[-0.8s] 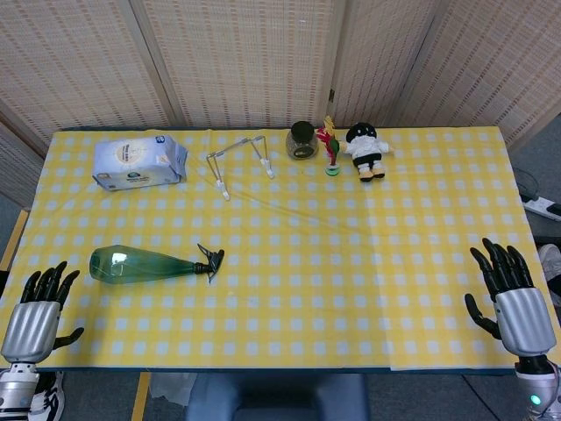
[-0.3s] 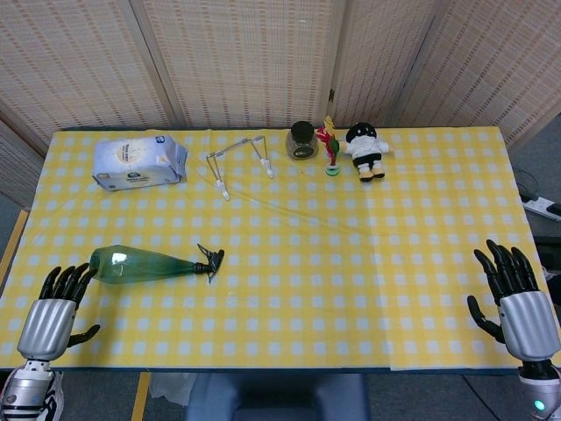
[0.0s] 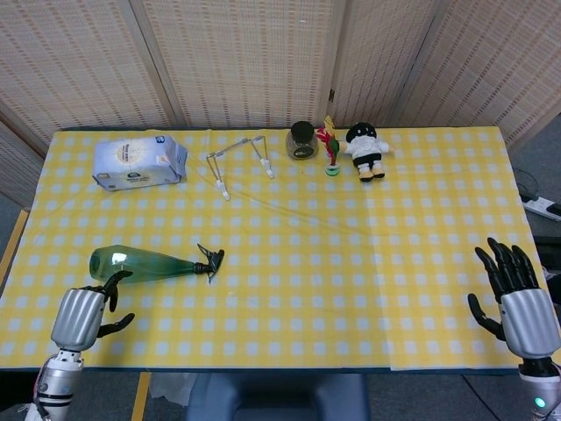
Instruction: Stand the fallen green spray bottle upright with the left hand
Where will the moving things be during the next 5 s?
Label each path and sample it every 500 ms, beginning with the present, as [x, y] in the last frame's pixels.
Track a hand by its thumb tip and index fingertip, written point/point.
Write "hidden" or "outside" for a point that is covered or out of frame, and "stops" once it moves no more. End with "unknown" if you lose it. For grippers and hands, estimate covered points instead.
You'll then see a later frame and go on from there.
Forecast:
green spray bottle: [153, 264] [153, 264] [153, 264] [153, 264] [151, 262] [149, 257] [146, 250] [151, 244] [161, 244] stops
left robot hand: [133, 315]/[131, 273] [149, 298]/[151, 262] [173, 286]/[174, 252] [177, 281]/[179, 250] [176, 276]/[178, 252] [172, 270]/[172, 247] [166, 262]/[163, 239] [159, 255]/[152, 232] [154, 252]/[143, 227] [152, 251]/[136, 221] [154, 252]/[138, 223]
right robot hand: [471, 295]/[477, 248] [480, 292]/[489, 245] [490, 289]/[502, 241] [498, 289]/[513, 239] [500, 289]/[515, 240] [498, 292]/[513, 243] [502, 294]/[519, 245] [510, 297]/[532, 249] [510, 298]/[532, 250] [507, 297]/[528, 250] [506, 297]/[527, 250]

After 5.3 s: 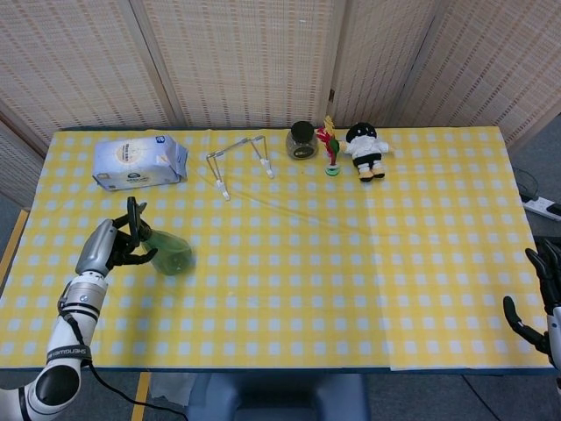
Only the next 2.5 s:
left robot hand: [156, 250]/[140, 221] [156, 249]/[140, 220] [152, 247]/[133, 214] [145, 250]/[129, 211] [95, 261]/[75, 219] [67, 329]/[48, 268]
right robot hand: [507, 297]/[527, 250] [507, 297]/[527, 250] [506, 297]/[526, 250] [506, 297]/[526, 250] [502, 299]/[521, 252] [475, 294]/[482, 247]

